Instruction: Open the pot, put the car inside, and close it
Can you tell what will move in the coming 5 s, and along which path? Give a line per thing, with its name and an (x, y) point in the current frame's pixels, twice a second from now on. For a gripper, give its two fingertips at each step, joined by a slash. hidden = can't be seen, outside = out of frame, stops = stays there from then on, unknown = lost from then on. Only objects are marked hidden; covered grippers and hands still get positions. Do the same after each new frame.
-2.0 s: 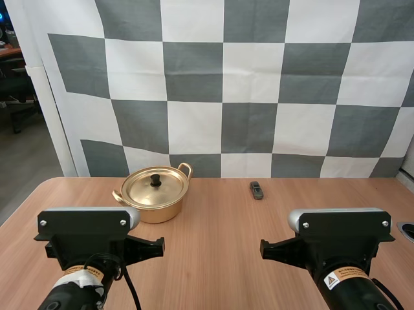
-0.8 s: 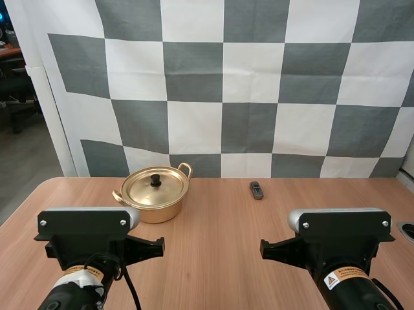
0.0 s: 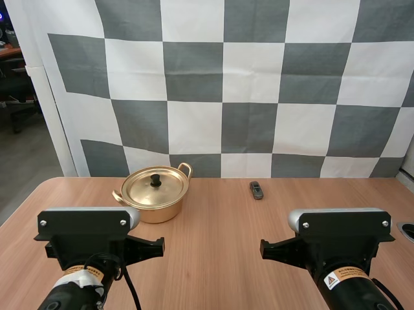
robot's left gripper: (124, 219)/(124, 219) (124, 219)/(124, 219) (124, 219)/(124, 219) (129, 219)/(129, 219) (118, 189)/(118, 189) (66, 81)/(66, 81) (96, 42)/(96, 42) (123, 47)/(123, 47) (123, 76)/(124, 76) (103, 84)/(136, 103) (126, 105)/(157, 117)
robot's right gripper: (299, 221)/(299, 221) (299, 221)/(299, 221) (299, 221)/(299, 221) (295, 221)/(296, 221) (308, 196)/(309, 196) (331, 109)/(331, 109) (323, 70)/(323, 70) (295, 71)/(295, 71) (287, 65)/(287, 65) (280, 80)/(280, 80) (279, 88)/(279, 88)

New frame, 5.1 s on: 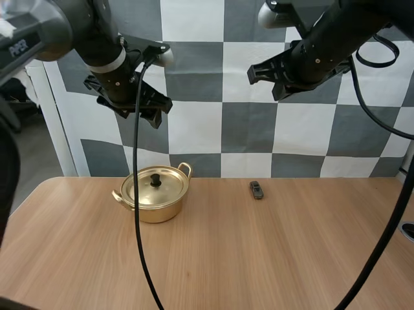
gold pot lid with black knob: (155, 187) (155, 187) (155, 187) (155, 187) (155, 187) (155, 187) (155, 187) (152, 144) (127, 77) (90, 13) (86, 1)
robot's left gripper: (129, 114)/(159, 124) (142, 147)/(168, 153) (146, 170)/(171, 175) (145, 175)/(169, 181) (146, 168)/(170, 175) (147, 180)/(170, 186) (153, 182)/(163, 184) (152, 158)/(162, 160) (130, 24)/(143, 28) outside outside
robot's right gripper: (278, 95)/(279, 95) (281, 108)/(281, 107) (283, 108)/(283, 108) (282, 108)/(282, 108) (282, 108)/(282, 108) (282, 108)/(282, 108) (282, 108)/(282, 108) (282, 108)/(282, 108) (274, 103)/(274, 103) (274, 136)/(274, 136) (263, 176)/(263, 176)

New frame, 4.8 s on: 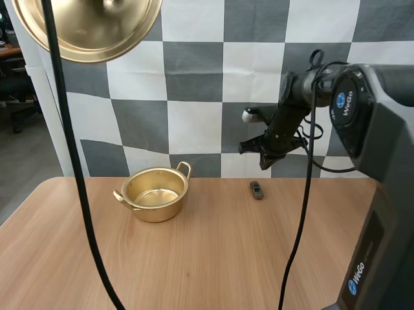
gold pot lid with black knob: (87, 0) (86, 3) (86, 3) (86, 3) (86, 3) (86, 3) (86, 3) (86, 3) (84, 2) (83, 1) (44, 0)
small dark toy car: (256, 190) (256, 190) (256, 190) (256, 190) (256, 190) (256, 190) (256, 190) (256, 190) (249, 170) (242, 150) (223, 112)
robot's right gripper: (264, 166)/(265, 166) (257, 177)/(272, 174) (251, 171)/(275, 168) (246, 175)/(267, 168) (248, 181)/(270, 176) (247, 190)/(268, 185) (247, 193)/(268, 187) (246, 199)/(267, 194) (252, 199)/(262, 197) (234, 148)/(244, 147) (216, 107)/(226, 105)

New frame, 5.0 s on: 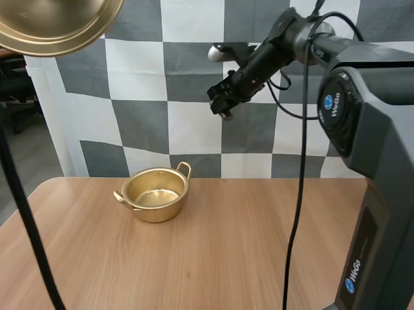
gold pot lid with black knob: (44, 0) (37, 26) stops
small dark toy car: (223, 112) (173, 143) (159, 160) (143, 176) (153, 185) (153, 190) (155, 192) (157, 193) (157, 195) (155, 197) (146, 203)
robot's left gripper: outside outside/(40, 2) outside/(38, 1) outside/(38, 1) outside/(38, 1) outside/(37, 1) stops
robot's right gripper: (216, 107)/(226, 105) (165, 141)/(174, 138) (153, 156)/(162, 154) (134, 173)/(143, 170) (142, 184)/(151, 181) (144, 191)/(152, 188) (147, 195)/(156, 191) (149, 193)/(157, 189) (148, 197)/(156, 193) (145, 198)/(154, 194) (136, 208)/(153, 197)

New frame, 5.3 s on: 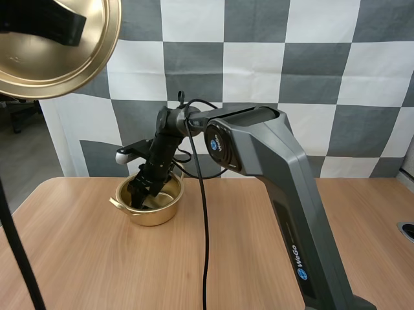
gold pot lid with black knob: (35, 25) (46, 37) (58, 49) (100, 89) (133, 133) (141, 157) (145, 172) (148, 180) (149, 186) (148, 188) (148, 190)
robot's left gripper: outside outside outside/(40, 7) (97, 78)/(112, 86) (124, 108)/(135, 114) (143, 154)/(152, 159) (145, 160)/(153, 165) (148, 170)/(157, 174) (149, 176)/(157, 180) (149, 179)/(157, 183) (143, 174)/(161, 182)
robot's right gripper: (136, 205)/(153, 194) (131, 188)/(149, 177) (159, 125)/(178, 113) (223, 34)/(252, 23) outside outside outside outside outside stops

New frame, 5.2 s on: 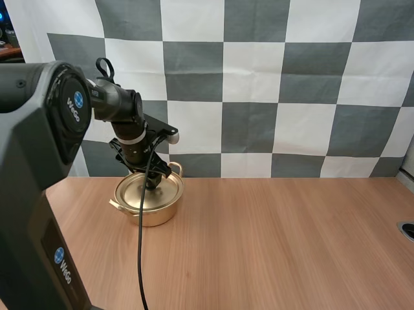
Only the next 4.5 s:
robot's left gripper: (139, 173)/(161, 185) (136, 157)/(157, 171) (137, 139)/(148, 145) (109, 55)/(109, 55) outside (60, 24)/(60, 24) (62, 70)/(62, 70) (110, 171)/(110, 171) (126, 221)/(126, 221) (125, 220)/(125, 220)
robot's right gripper: outside outside outside outside (393, 7)/(394, 7) (359, 57)/(359, 57) (328, 130)/(328, 130) (319, 173)/(320, 173) (304, 195)/(304, 195) (301, 203)/(301, 203)

